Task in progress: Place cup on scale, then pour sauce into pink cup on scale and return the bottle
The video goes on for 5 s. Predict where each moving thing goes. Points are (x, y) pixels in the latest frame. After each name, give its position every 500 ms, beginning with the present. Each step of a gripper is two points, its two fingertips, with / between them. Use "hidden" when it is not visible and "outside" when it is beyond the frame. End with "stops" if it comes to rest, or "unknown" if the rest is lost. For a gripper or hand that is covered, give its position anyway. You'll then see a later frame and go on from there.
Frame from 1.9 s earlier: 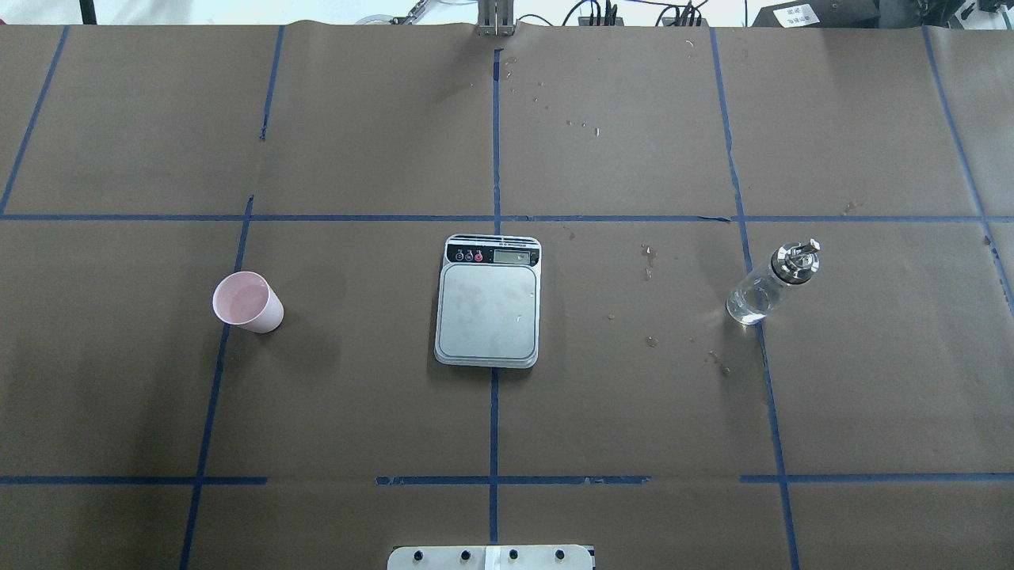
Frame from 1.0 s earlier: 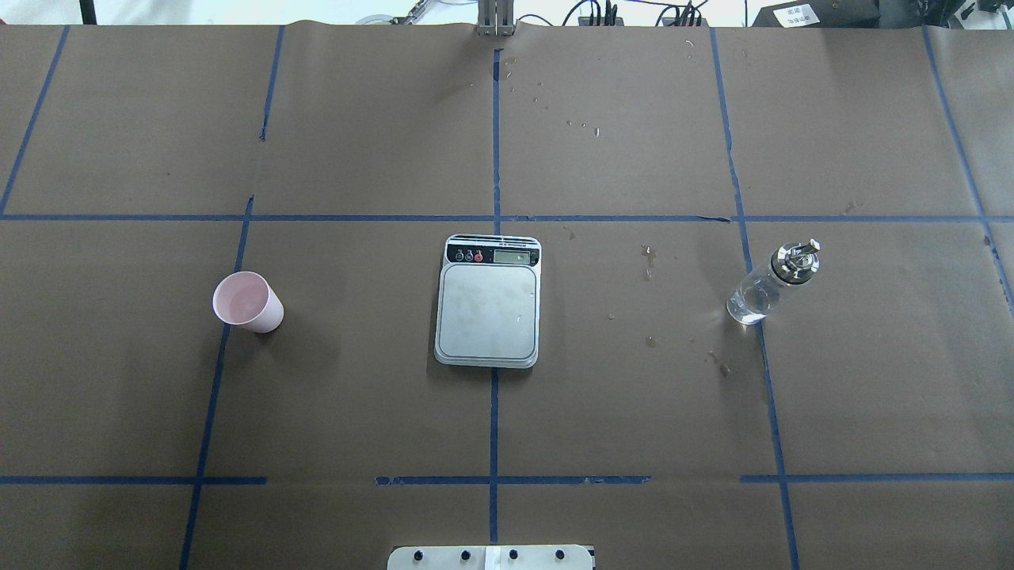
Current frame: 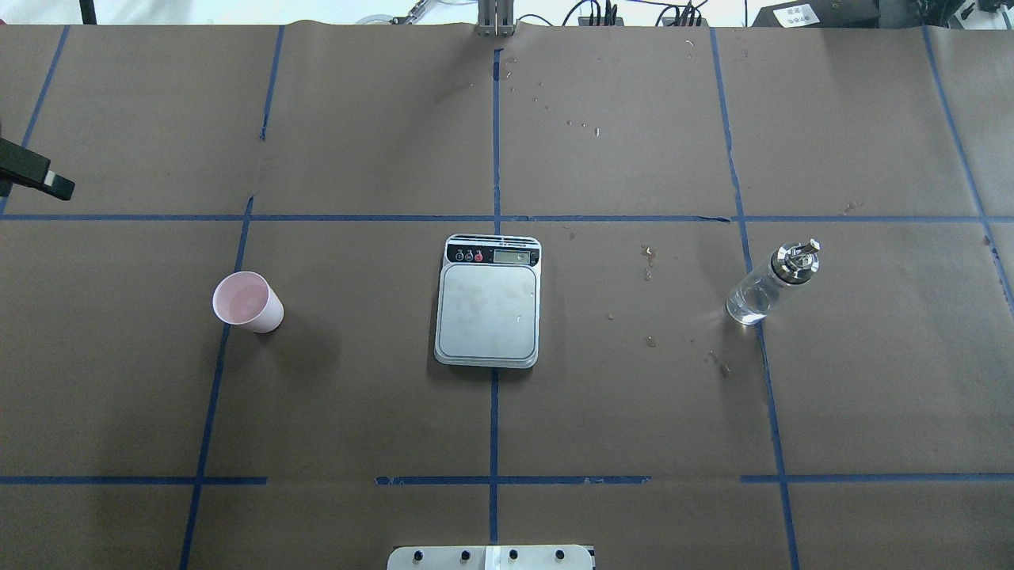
pink cup: (249, 302) (249, 302) (249, 302) (249, 302) (249, 302) (249, 302) (249, 303) (249, 301) (240, 276) (303, 241) (428, 265)
robot's left gripper: (13, 188)/(71, 192) (109, 251)/(175, 240) (153, 292)/(218, 281) (181, 313)/(244, 304) (182, 316)/(245, 307) (183, 316)/(245, 308) (194, 314)/(246, 307) (220, 311)/(228, 310) (208, 282)/(211, 281) (273, 249)/(276, 249) (403, 277)/(405, 276)

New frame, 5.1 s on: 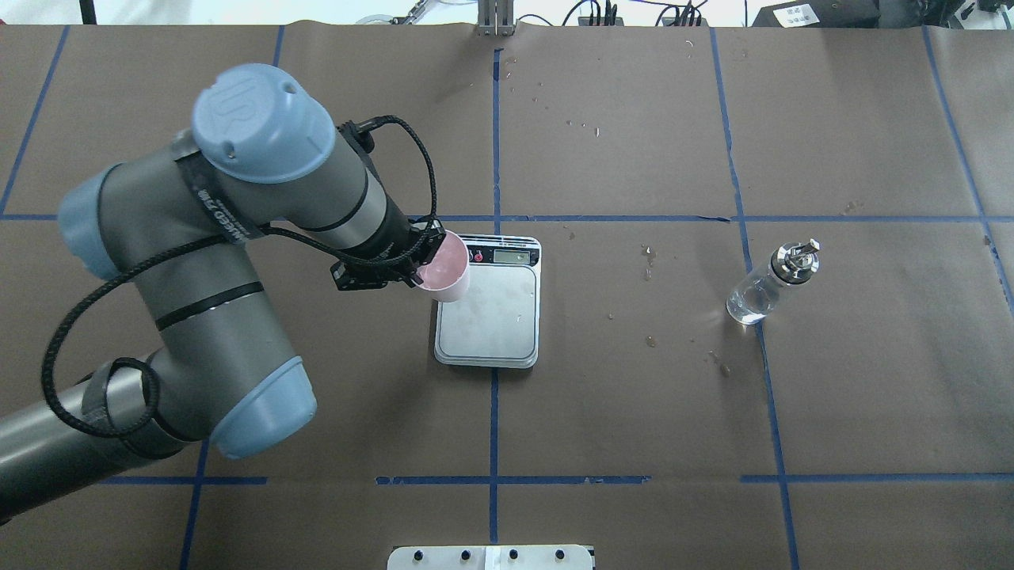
pink cup: (442, 268) (482, 273) (484, 279) (486, 288) stops
robot's left gripper: (412, 279)/(415, 277) (456, 284)/(458, 282) (456, 290)/(459, 288) (460, 299)/(462, 297) (448, 304)/(466, 295) (408, 304)/(468, 275) (354, 266)/(422, 240) (278, 204)/(350, 185) (247, 188)/(320, 172) (224, 188)/(297, 178) (112, 180)/(185, 190)
robot's right gripper: outside outside outside outside outside outside outside (947, 218)/outside (838, 281)/(909, 299) (781, 308)/(853, 315) (775, 306)/(846, 306)

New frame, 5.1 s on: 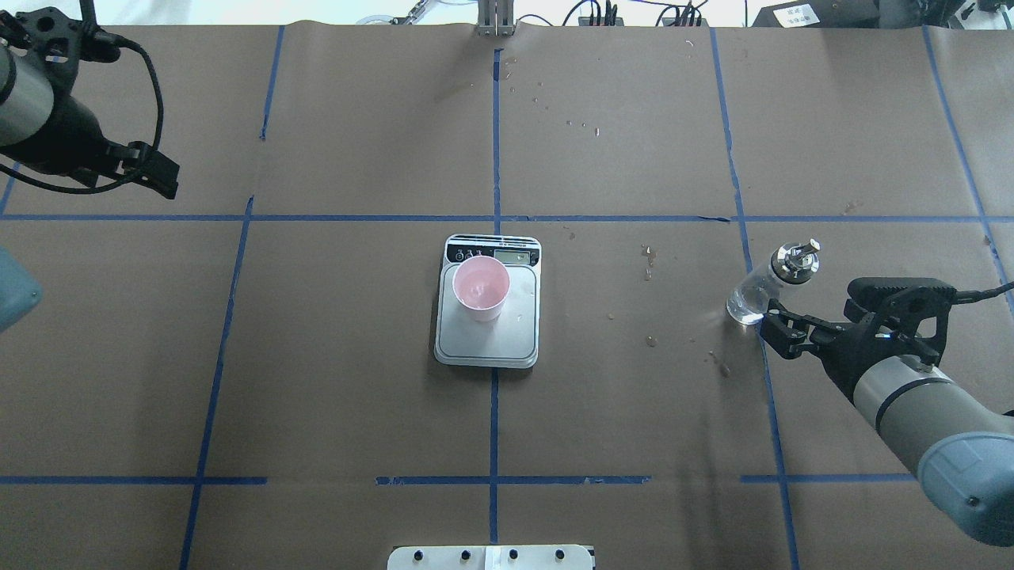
clear bottle with metal spout: (770, 287) (770, 287) (770, 287) (770, 287) (771, 285) (773, 283) (768, 279) (761, 253) (734, 230) (698, 216) (680, 195)
robot's left gripper: (96, 178)/(170, 190) outside/(57, 184) outside/(37, 176) outside/(37, 175) outside/(38, 174) outside/(39, 172) outside/(41, 170) outside/(41, 169) outside/(38, 173) outside outside
robot's right gripper: (773, 305)/(844, 305) (757, 300)/(822, 299) (746, 303)/(809, 301) (743, 305)/(806, 303) (742, 297)/(805, 294) (746, 288)/(807, 286) (745, 277)/(789, 275) (736, 255)/(782, 249) (700, 239)/(747, 231) (674, 218)/(722, 199) (664, 198)/(710, 173)

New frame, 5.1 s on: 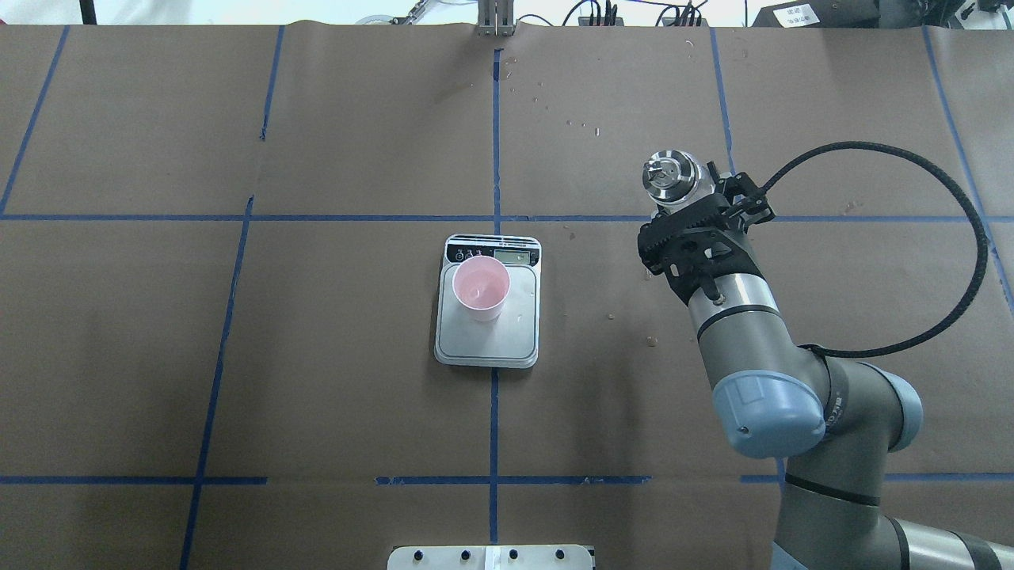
clear bottle with metal spout: (678, 193) (665, 187) (644, 192) (623, 198) (619, 201) (608, 202) (602, 194) (600, 187) (598, 180) stops
robot's right gripper: (663, 197)/(709, 171) (655, 193)/(695, 163) (626, 209)/(653, 180) (625, 205)/(640, 175) (627, 203)/(636, 176) (613, 205)/(617, 178) (611, 198)/(607, 171) (613, 188)/(600, 163) (614, 180)/(593, 157) stops

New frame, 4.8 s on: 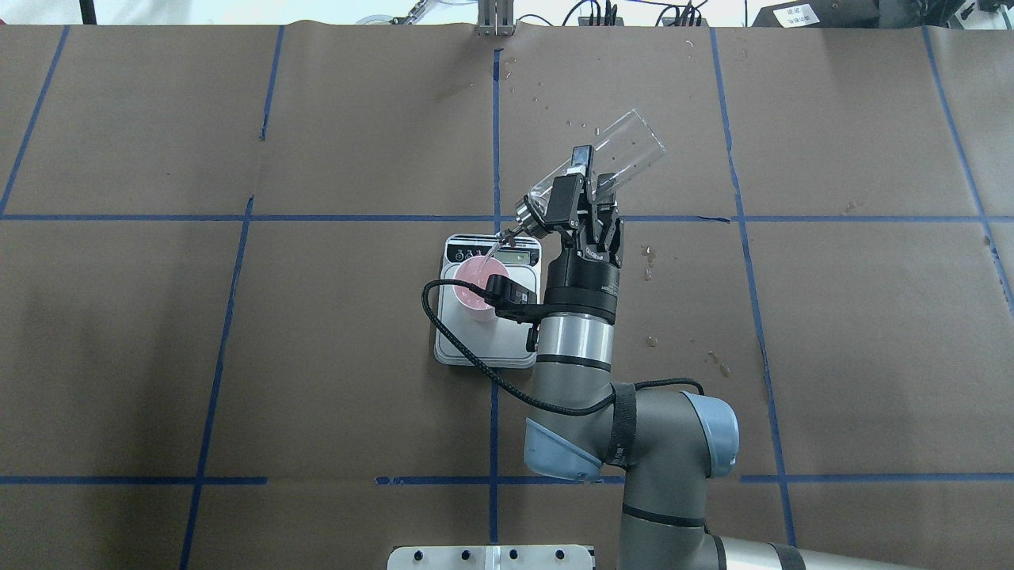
clear bottle with metal spout: (591, 174) (595, 183) (597, 191) (599, 197) (605, 202) (607, 207) (602, 214) (659, 229) (704, 241) (746, 252) (767, 264)
robot's right gripper: (607, 175)/(584, 151) (608, 182)/(592, 158) (607, 193)/(600, 167) (605, 201)/(606, 175) (605, 208)/(617, 180) (599, 213)/(631, 184) (588, 218)/(636, 200) (636, 226)/(684, 220) (687, 230)/(733, 236) (723, 242)/(768, 251) (744, 262)/(788, 271)

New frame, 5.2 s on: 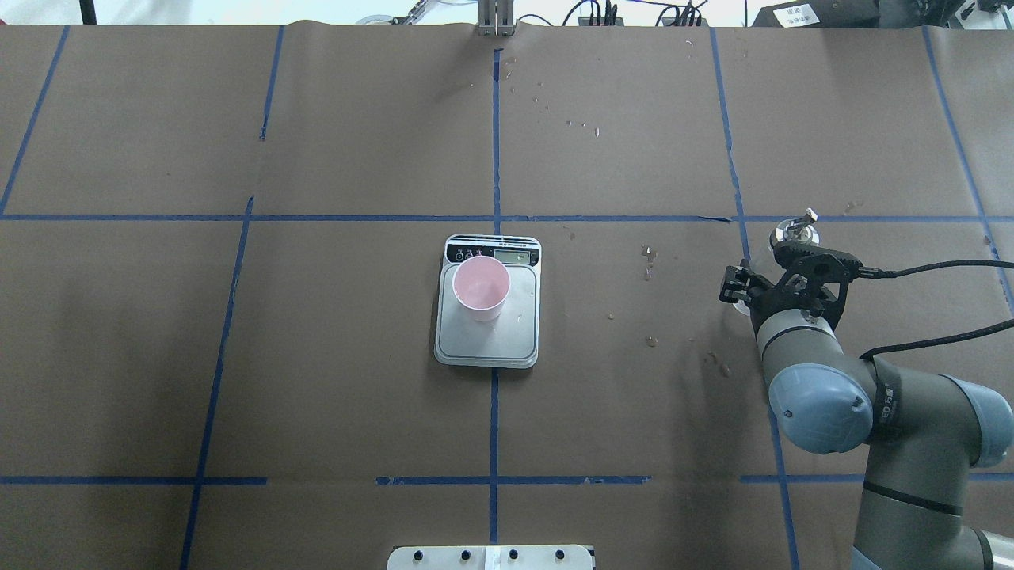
clear bottle with metal spout: (772, 269) (772, 275) (771, 279) (771, 286) (774, 293) stops
robot's right gripper: (746, 266)/(791, 275) (747, 271)/(791, 280) (747, 275)/(791, 284) (738, 277)/(799, 289) (734, 283)/(797, 296) (751, 309)/(820, 321) (792, 335)/(874, 341) (845, 307)/(940, 301) (947, 239)/outside outside outside

